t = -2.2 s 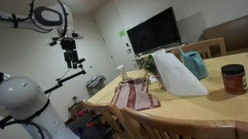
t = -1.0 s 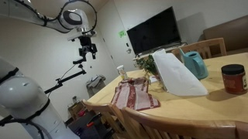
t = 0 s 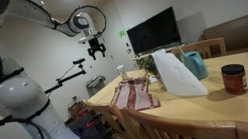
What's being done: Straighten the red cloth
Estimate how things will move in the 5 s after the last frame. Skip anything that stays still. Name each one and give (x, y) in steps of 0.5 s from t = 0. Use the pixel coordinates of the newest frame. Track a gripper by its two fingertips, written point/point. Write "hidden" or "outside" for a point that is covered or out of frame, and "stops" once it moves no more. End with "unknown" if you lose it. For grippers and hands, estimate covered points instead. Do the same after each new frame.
gripper: (105, 57)/(96, 60) (112, 61)/(104, 64) (116, 65)/(108, 68) (117, 67)/(108, 70) (124, 73)/(116, 75) (126, 75)/(120, 76) (126, 75)/(121, 76) (124, 78)/(124, 78) (128, 77)/(127, 77) stops

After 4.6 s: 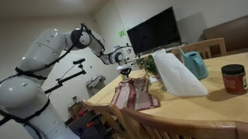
gripper: (128, 77)/(128, 77) (129, 78)/(129, 78) (130, 78)/(129, 78) (130, 79)/(130, 79) (132, 79)/(132, 79) stops

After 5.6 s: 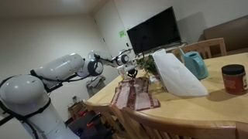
gripper: (135, 79)/(135, 79) (136, 79)/(136, 79) (136, 79)/(136, 80) (136, 79)/(136, 79) (138, 77)/(138, 77) (139, 75)/(139, 75) (139, 75)/(139, 75) (140, 74)/(140, 74) (141, 74)/(141, 74) (141, 73)/(141, 73) (142, 76)/(142, 76)

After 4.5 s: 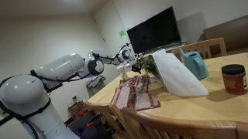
gripper: (141, 73)/(141, 73) (142, 76)/(142, 76) (142, 78)/(142, 78) (142, 78)/(142, 78) (143, 77)/(143, 77) (146, 76)/(146, 76) (147, 76)/(147, 76) (145, 76)/(144, 76) (139, 76)/(139, 76) stops

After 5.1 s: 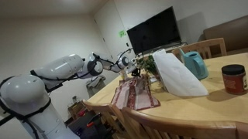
gripper: (140, 77)/(140, 77) (143, 77)/(143, 77) (144, 77)/(144, 77) (144, 77)/(144, 77) (144, 77)/(144, 77) (145, 76)/(145, 76) (146, 76)/(146, 76) (145, 76)/(145, 76) (144, 77)/(144, 77) (145, 77)/(145, 77) (148, 76)/(148, 76)

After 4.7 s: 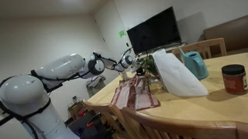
gripper: (146, 76)/(146, 76) (149, 76)/(149, 76) (149, 76)/(148, 76) (148, 68)/(144, 72) (143, 68)/(137, 73) (139, 70)/(135, 73) (139, 69)/(137, 70) (139, 69)/(139, 69) (141, 66)/(141, 66) (144, 71)/(144, 71) (144, 76)/(144, 76)

